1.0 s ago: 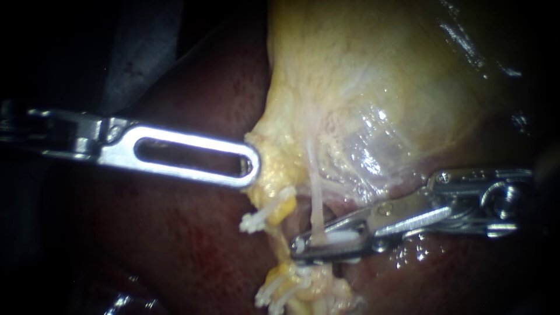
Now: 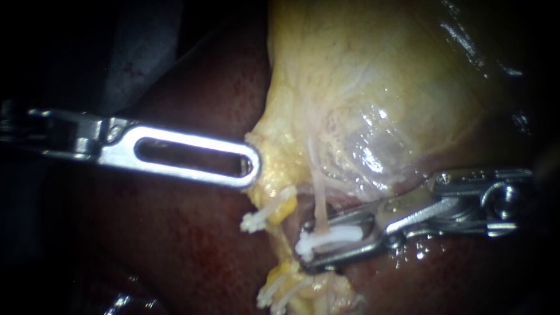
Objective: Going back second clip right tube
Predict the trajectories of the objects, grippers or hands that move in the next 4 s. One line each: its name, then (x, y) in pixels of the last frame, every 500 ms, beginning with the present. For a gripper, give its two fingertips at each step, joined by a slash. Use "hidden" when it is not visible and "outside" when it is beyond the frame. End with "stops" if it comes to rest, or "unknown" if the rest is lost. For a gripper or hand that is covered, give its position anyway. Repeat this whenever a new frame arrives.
yellowish gallbladder: (381, 93) (381, 92) (381, 92) (381, 93) (381, 94) (383, 94) (390, 96) stops
left gripper: (260, 168)/(254, 164) (260, 168)/(254, 164) (260, 169)/(254, 164) (260, 169)/(254, 164) (261, 170)/(254, 165) (268, 174)/(262, 170) (292, 189)/(286, 185) (310, 198)/(303, 194) (309, 196)/(302, 193)
right gripper: (304, 227)/(305, 267) (314, 217)/(321, 259) (343, 199)/(350, 244) (383, 161)/(395, 212) (403, 133)/(416, 193) (403, 131)/(417, 193) (402, 132)/(416, 194) (400, 134)/(414, 196) (399, 135)/(412, 197)

